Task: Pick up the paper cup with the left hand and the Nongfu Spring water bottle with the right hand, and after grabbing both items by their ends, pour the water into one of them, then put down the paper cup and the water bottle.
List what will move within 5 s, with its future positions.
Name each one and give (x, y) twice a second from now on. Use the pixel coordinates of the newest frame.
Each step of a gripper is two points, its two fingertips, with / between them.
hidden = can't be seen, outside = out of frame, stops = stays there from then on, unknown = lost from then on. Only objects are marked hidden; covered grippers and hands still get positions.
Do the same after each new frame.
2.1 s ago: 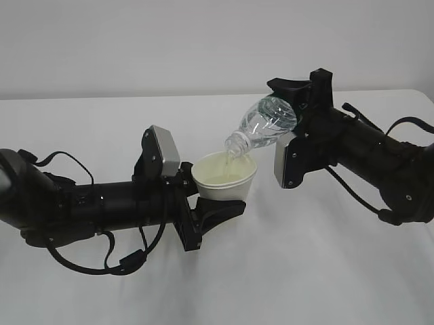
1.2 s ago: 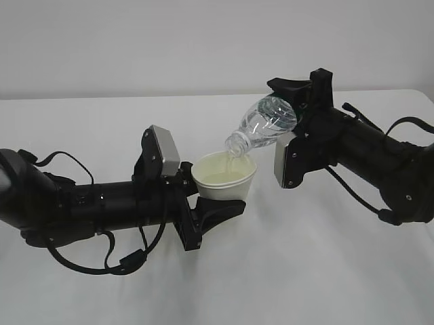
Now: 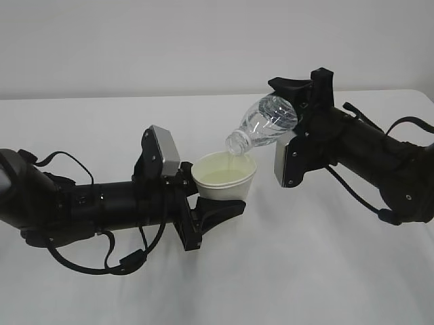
clear plastic water bottle: (273, 119) (273, 119) (273, 120) (272, 121) (271, 122) (271, 122) (272, 119) (275, 116) (278, 111) (281, 107) (285, 102)
robot's right gripper: (272, 108)/(275, 81) (272, 107)/(275, 81) (272, 108)/(275, 81) (271, 108)/(273, 82) (271, 108)/(273, 82) (271, 108)/(273, 81) (271, 107)/(274, 80) (271, 107)/(276, 79) (272, 106)/(280, 78) (274, 104)/(284, 76) (277, 102)/(290, 74)

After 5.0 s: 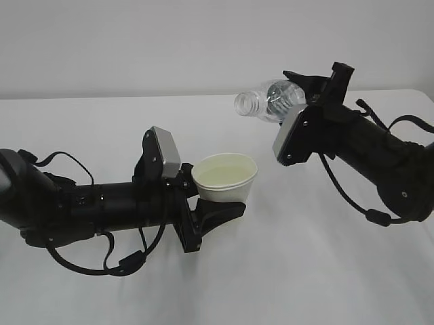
white paper cup: (224, 184) (224, 184) (224, 185) (224, 185) (224, 185) (224, 185) (224, 185) (224, 185) (224, 185) (222, 179) (213, 164)
clear plastic water bottle: (284, 102) (291, 96) (301, 88) (311, 81) (321, 75) (336, 71) (350, 69) (355, 87) (360, 103) stops
robot's left gripper: (234, 184)/(245, 204) (234, 184)/(245, 205) (234, 184)/(245, 204) (234, 184)/(245, 204) (234, 184)/(245, 205) (234, 184)/(245, 205) (234, 184)/(245, 205) (234, 184)/(245, 205) (234, 184)/(245, 205) (232, 179)/(243, 198) (222, 163)/(236, 179)
robot's right gripper: (277, 102)/(290, 74) (282, 99)/(298, 72) (289, 95)/(310, 70) (299, 92)/(323, 70) (305, 89)/(331, 71) (315, 87)/(344, 73) (326, 88)/(356, 79) (335, 108)/(366, 102) (333, 123)/(363, 119) stops

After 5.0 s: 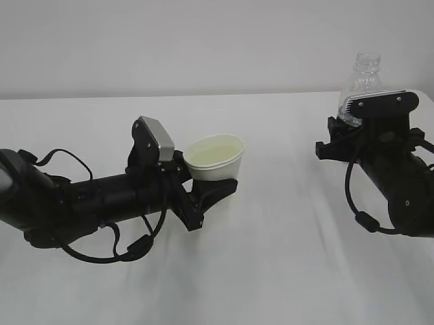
white paper cup: (214, 165) (204, 153) (184, 140) (155, 128) (124, 119) (94, 113) (64, 108) (37, 105) (28, 107) (32, 121) (37, 135)
robot's left gripper: (222, 164)/(237, 181) (212, 152)/(228, 166) (190, 140)/(207, 150) (161, 130)/(178, 138) (128, 122)/(146, 127) (97, 115)/(116, 119) (66, 112)/(86, 115) (34, 111)/(56, 110) (27, 111)/(49, 110) (34, 131)/(55, 130) (36, 140)/(57, 139)

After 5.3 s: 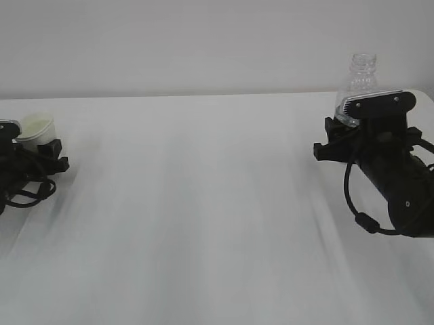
white paper cup: (38, 138) (42, 140) (48, 142) stops
clear plastic water bottle: (357, 105) (357, 105) (357, 105) (357, 105) (357, 105) (357, 105) (355, 108) (351, 114) (349, 123) (345, 130) (338, 141)
robot's left gripper: (37, 143)/(58, 142) (43, 143)/(65, 144) (43, 141)/(73, 143) (37, 144)/(68, 146) (27, 154)/(60, 156) (64, 146)/(93, 156) (112, 156)/(136, 171) stops
robot's right gripper: (330, 124)/(359, 119) (330, 124)/(359, 119) (330, 124)/(359, 119) (330, 125)/(359, 120) (330, 125)/(359, 120) (330, 125)/(359, 120) (330, 125)/(359, 120) (324, 134)/(352, 129) (321, 141)/(348, 138) (320, 145)/(347, 143) (312, 158)/(338, 154)

